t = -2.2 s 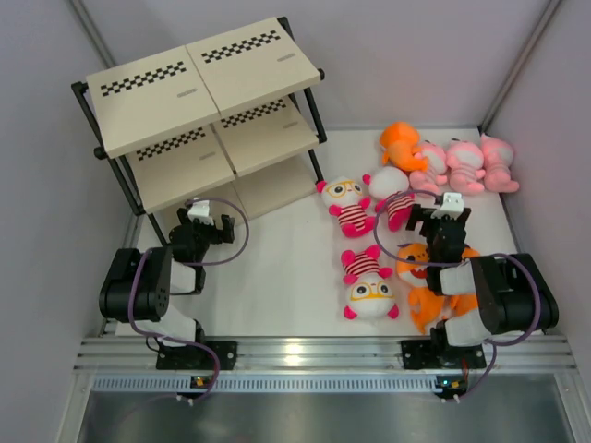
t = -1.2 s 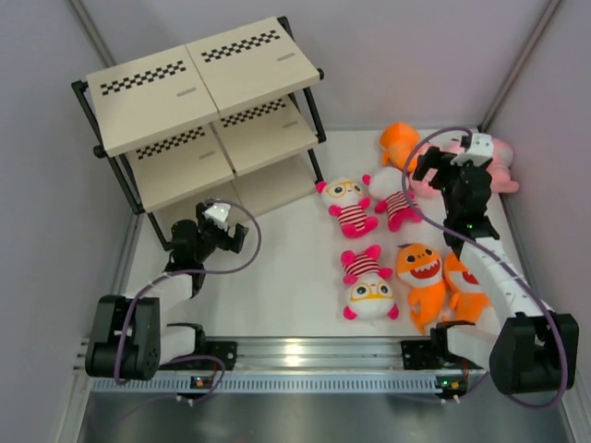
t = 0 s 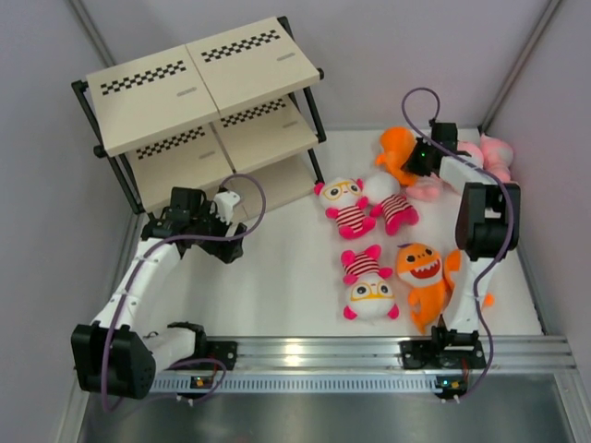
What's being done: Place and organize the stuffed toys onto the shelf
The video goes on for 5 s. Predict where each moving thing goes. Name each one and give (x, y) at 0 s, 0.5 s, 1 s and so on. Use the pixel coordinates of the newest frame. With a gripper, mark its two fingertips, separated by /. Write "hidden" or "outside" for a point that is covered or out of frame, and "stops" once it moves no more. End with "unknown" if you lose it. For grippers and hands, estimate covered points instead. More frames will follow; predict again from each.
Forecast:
orange shark plush: (399, 152) (384, 156) (305, 191) (263, 220) (249, 223) (251, 229) (251, 236) (261, 221) (275, 188) (272, 139) (274, 119)
robot's left gripper: (220, 237)/(242, 253) (219, 237)/(241, 254) (220, 230)/(244, 249) (206, 213)/(227, 244) (218, 218)/(231, 249) (230, 236)/(230, 236) (232, 245)/(232, 245) (230, 244)/(233, 248) (184, 215)/(214, 239) (176, 246)/(207, 268) (176, 249)/(207, 270)
robot's right gripper: (402, 169)/(402, 169) (409, 137)/(410, 137) (325, 185)/(326, 185) (272, 227)/(272, 227) (259, 223)/(259, 222) (282, 238)/(297, 208) (281, 260)/(281, 221) (266, 239)/(267, 237) (305, 188)/(306, 188) (283, 149)/(284, 150) (282, 125)/(283, 127)

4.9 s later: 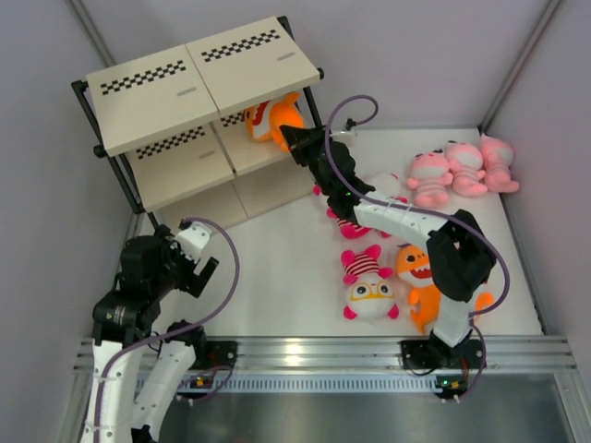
orange shark plush: (422, 282) (422, 282) (422, 282) (422, 282) (422, 282) (422, 282) (420, 279) (413, 267) (379, 199) (278, 179) (220, 165)
robot's left gripper: (175, 249)/(207, 270) (176, 251)/(208, 272) (178, 253)/(208, 274) (178, 253)/(209, 275) (176, 254)/(207, 276) (180, 264)/(209, 286) (184, 262)/(213, 284) (178, 252)/(208, 273) (157, 245)/(191, 264) (161, 241)/(196, 261) (171, 239)/(204, 263)
robot's right gripper: (282, 129)/(282, 130) (272, 120)/(277, 133) (281, 122)/(297, 143) (299, 130)/(310, 143) (293, 123)/(304, 135) (369, 185)/(402, 196) (410, 266)/(441, 288) (412, 266)/(417, 269) (410, 198)/(411, 199) (279, 188)/(280, 188) (223, 175)/(224, 175)

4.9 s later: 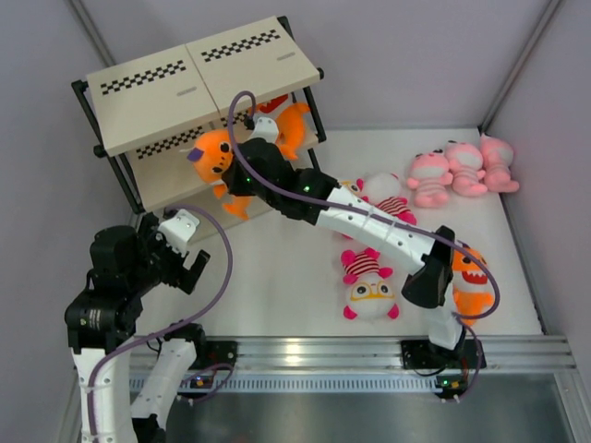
orange shark plush: (222, 166) (207, 153) (198, 148) stops
orange shark plush: (467, 282) (467, 282) (467, 282) (467, 282) (467, 282) (472, 282) (466, 284) (484, 239) (396, 196) (299, 179) (258, 177)
robot's left gripper: (171, 239)/(204, 263) (172, 239)/(205, 262) (172, 239)/(205, 262) (167, 261)/(199, 279) (163, 274)/(196, 289) (164, 275)/(197, 290) (170, 273)/(202, 290) (173, 268)/(204, 286) (182, 242)/(213, 263) (206, 213)/(232, 233) (231, 184)/(256, 202)
robot's right gripper: (225, 176)/(227, 176) (207, 157)/(215, 158) (200, 141)/(220, 144) (250, 168)/(274, 166) (395, 214)/(425, 222) (452, 248)/(477, 270) (458, 253)/(483, 276) (481, 240)/(482, 241) (418, 170)/(419, 171) (286, 171)/(288, 171) (256, 168)/(258, 168)

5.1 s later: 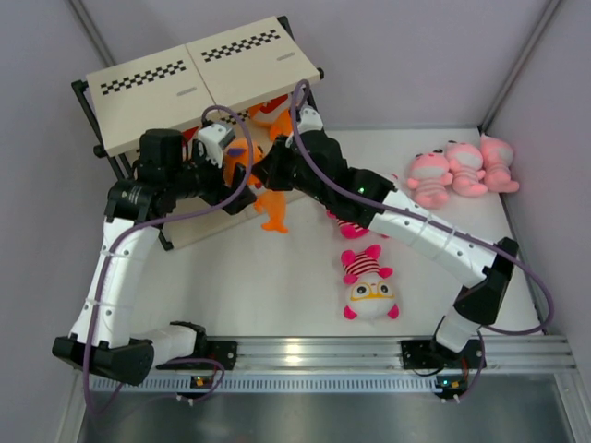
orange shark plush: (254, 177) (255, 180) (256, 181) (250, 171) (268, 137) (261, 160) (248, 149) (241, 138) (229, 139) (223, 140) (233, 135)
robot's left gripper: (229, 180)/(255, 197) (242, 181)/(244, 182) (246, 187)/(249, 189) (238, 182)/(247, 187) (188, 225)/(216, 240) (173, 254)/(200, 268) (174, 263)/(201, 278) (178, 262)/(205, 277) stops
robot's right gripper: (253, 169)/(255, 169) (245, 170)/(265, 169) (285, 191)/(307, 177) (261, 197)/(262, 196) (290, 154)/(292, 153) (288, 184)/(290, 184) (268, 171)/(270, 171) (251, 148)/(253, 148) (232, 153)/(234, 153) (224, 153)/(228, 154) (235, 152)/(241, 153)

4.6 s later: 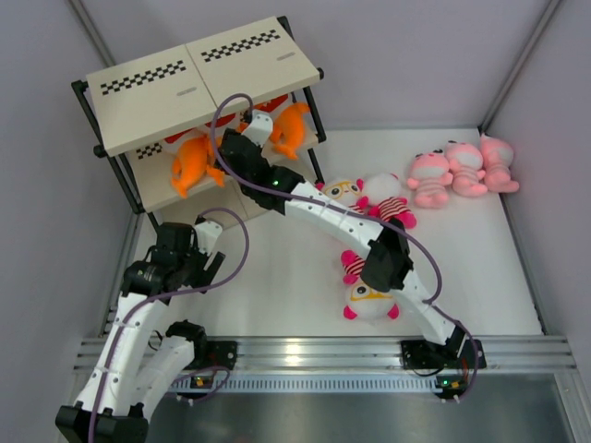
orange shark plush: (223, 139) (236, 134) stops
pink striped plush: (429, 179) (429, 179) (429, 179) (429, 179) (429, 179) (430, 179) (436, 153) (406, 61) (290, 28) (250, 39) (247, 42)
robot's left gripper: (180, 262)/(207, 277) (181, 263)/(208, 278) (181, 263)/(208, 278) (181, 263)/(208, 278) (180, 259)/(208, 273) (177, 261)/(205, 274) (175, 262)/(203, 273) (177, 260)/(205, 271) stops
robot's right gripper: (220, 151)/(235, 154) (237, 147)/(243, 148) (232, 142)/(249, 144) (240, 149)/(269, 148) (424, 157)/(450, 173) (436, 184)/(453, 204) (442, 196)/(443, 197) (428, 50)/(429, 51) (289, 58)/(291, 58) (273, 61)/(285, 65) (334, 65)/(356, 73)

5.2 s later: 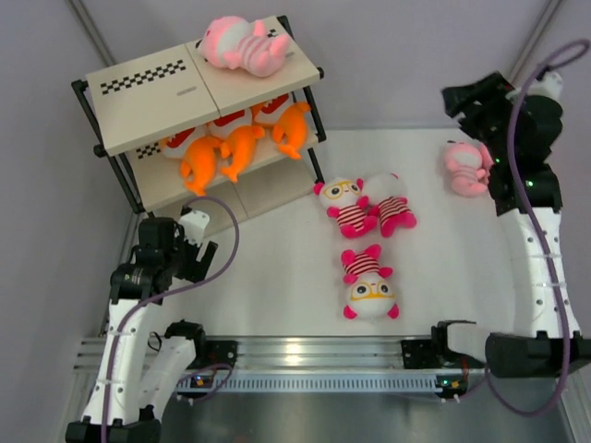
pink striped plush: (465, 168) (465, 168) (466, 169) (462, 162) (453, 107) (390, 124) (379, 129) (400, 128) (379, 113) (329, 96) (258, 68)
robot's left gripper: (175, 254)/(204, 267) (172, 254)/(201, 268) (172, 250)/(200, 264) (187, 240)/(213, 255) (240, 216)/(257, 242) (322, 166)/(332, 212) (369, 137)/(367, 177) (393, 140)/(393, 141) (368, 120)/(368, 121) (319, 105)/(319, 107) (234, 84)/(235, 85)
robot's right gripper: (439, 90)/(458, 105) (483, 176)/(495, 201) (471, 187)/(479, 205) (472, 180)/(472, 181) (474, 117)/(475, 118) (423, 134)/(424, 135) (412, 141)/(413, 142) (414, 133)/(415, 133) (403, 132)/(406, 132) (397, 133)/(413, 133) (383, 106)/(399, 106)

